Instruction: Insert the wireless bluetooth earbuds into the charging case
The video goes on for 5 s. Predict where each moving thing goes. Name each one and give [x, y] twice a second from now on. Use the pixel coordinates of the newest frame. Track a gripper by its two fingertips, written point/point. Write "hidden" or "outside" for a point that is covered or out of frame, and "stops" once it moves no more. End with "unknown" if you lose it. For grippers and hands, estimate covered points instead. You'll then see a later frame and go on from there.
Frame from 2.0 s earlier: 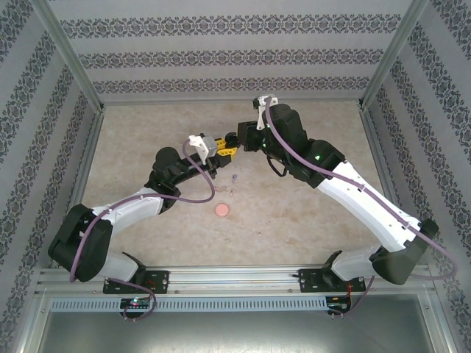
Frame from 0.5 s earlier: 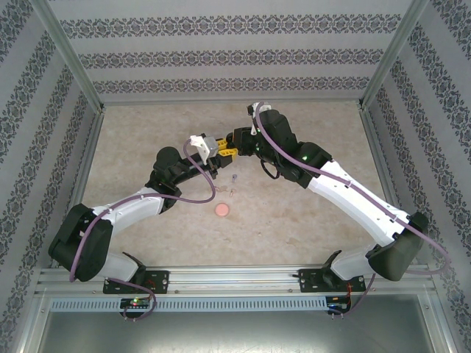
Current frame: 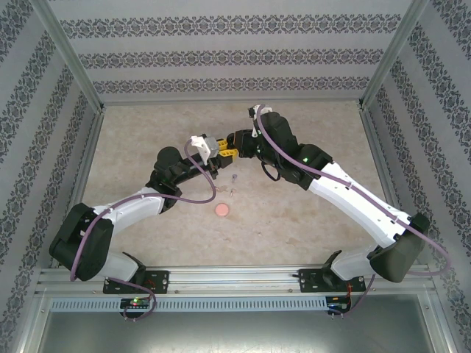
black charging case: [233, 141] [234, 142] [235, 142] [235, 143] [238, 143] [242, 146] [256, 149] [275, 152] hidden [278, 169] [277, 171]
robot's left gripper: [236, 145]/[237, 148] [236, 146]/[238, 149] [237, 146]/[239, 149] [237, 146]/[238, 149] [240, 147]/[242, 150] [242, 147]/[244, 150] [248, 143]/[250, 146] [275, 145]/[277, 145] [282, 162]/[285, 162] [280, 172]/[282, 171] [274, 175]/[282, 173]
robot's right gripper: [238, 136]/[242, 136] [238, 137]/[242, 137] [237, 139]/[241, 139] [235, 138]/[250, 139] [250, 120]/[265, 122] [238, 127]/[241, 128] [269, 139]/[275, 141] [305, 163]/[316, 171] [308, 167]/[321, 177] [308, 171]/[323, 182] [310, 171]/[328, 183]

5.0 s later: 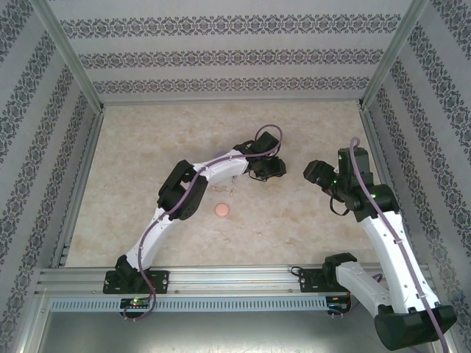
robot's left gripper: [274, 175]/[282, 173] [268, 174]/[279, 173] [262, 158]/[274, 157] [237, 149]/[251, 150] [195, 149]/[213, 148] [163, 155]/[187, 146] [150, 149]/[173, 138] [150, 149]/[172, 137] [152, 149]/[173, 137] [152, 150]/[172, 135] [151, 158]/[171, 143]
robot's right gripper: [310, 171]/[328, 183] [313, 174]/[332, 186] [313, 181]/[332, 193] [292, 189]/[312, 197] [264, 198]/[286, 202] [217, 192]/[238, 190] [216, 208]/[234, 201] [212, 211]/[229, 203] [213, 214]/[229, 208] stops

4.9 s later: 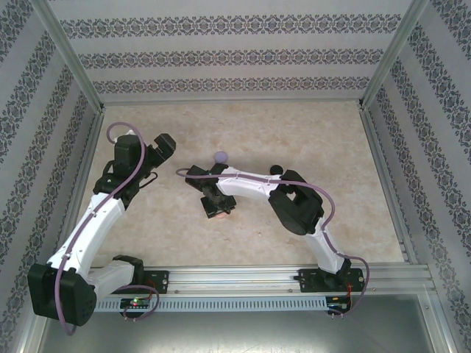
pink charging case: [221, 211] hidden hidden [238, 147] [236, 145] [234, 143] [234, 143] [235, 142] [236, 144] [237, 149] [237, 153]
robot's left gripper: [150, 156]/[170, 141] [161, 154]/[181, 144] [191, 150]/[206, 148] [214, 154]/[224, 155] [227, 148]/[234, 150] [232, 148]/[236, 149] [233, 145]/[236, 146] [234, 145]/[236, 145] [233, 147]/[234, 148] [236, 152]/[238, 153] [237, 157]/[238, 157]
robot's right gripper: [215, 214]/[226, 210] [218, 200]/[229, 198] [238, 148]/[248, 155] [235, 139]/[241, 149] [233, 138]/[239, 149] [231, 138]/[237, 148] [231, 138]/[237, 148] [229, 134]/[237, 150] [250, 130]/[264, 146] [249, 162]/[267, 163] [242, 156]/[258, 155]

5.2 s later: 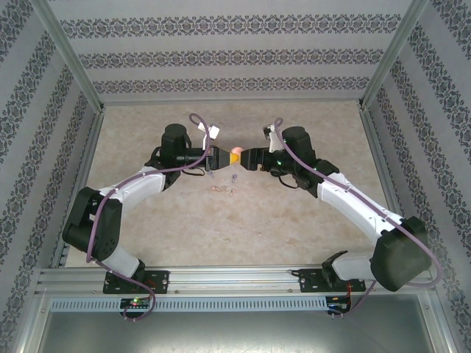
pink charging case: [238, 154] [238, 152] [239, 149] [241, 147] [241, 147] [241, 146] [241, 146] [242, 146] [247, 146] [249, 147] [242, 152]
robot's left gripper: [237, 157]/[238, 158] [236, 154]/[237, 155] [238, 151]/[239, 152] [239, 150]/[240, 151] [240, 150]/[241, 151] [240, 150]/[241, 151] [240, 149]/[241, 150] [241, 150]/[244, 152] [236, 149]/[241, 153] [233, 147]/[239, 156] [236, 156]/[238, 164]
robot's right gripper: [241, 156]/[256, 155] [254, 160]/[268, 161] [250, 154]/[260, 154] [247, 151]/[255, 152] [246, 150]/[252, 150] [245, 149]/[248, 149] [246, 149]/[246, 149] [247, 149]/[247, 149] [253, 149]/[253, 149] [257, 147]/[257, 147] [247, 152]/[247, 152]

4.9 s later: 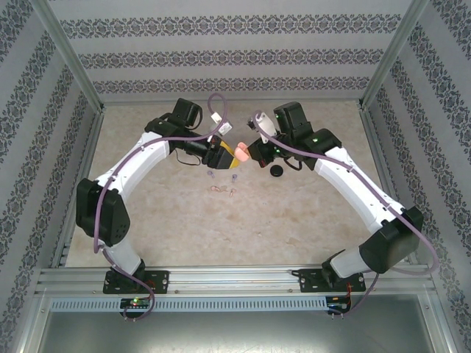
pink charging case: [242, 152] [240, 153] [239, 154] [238, 155] [238, 156] [237, 156] [236, 155] [229, 149] [211, 137] [190, 124] [177, 118]
robot's left gripper: [235, 156]/[238, 164] [237, 159]/[239, 164] [238, 160]/[239, 164] [239, 161]/[239, 164] [236, 158]/[237, 161] [236, 160]/[236, 162] [236, 161]/[236, 162] [230, 154]/[231, 156] [216, 140]/[218, 143] [193, 125]/[196, 127] [176, 120]/[180, 120]
robot's right gripper: [249, 151]/[249, 151] [246, 153]/[246, 153] [245, 153]/[245, 153] [245, 153]/[245, 153] [245, 154]/[246, 153] [243, 154]/[243, 154] [243, 154]/[243, 153] [251, 149]/[263, 142] [240, 171]/[256, 169] [218, 179]/[233, 176] [207, 186]/[222, 182]

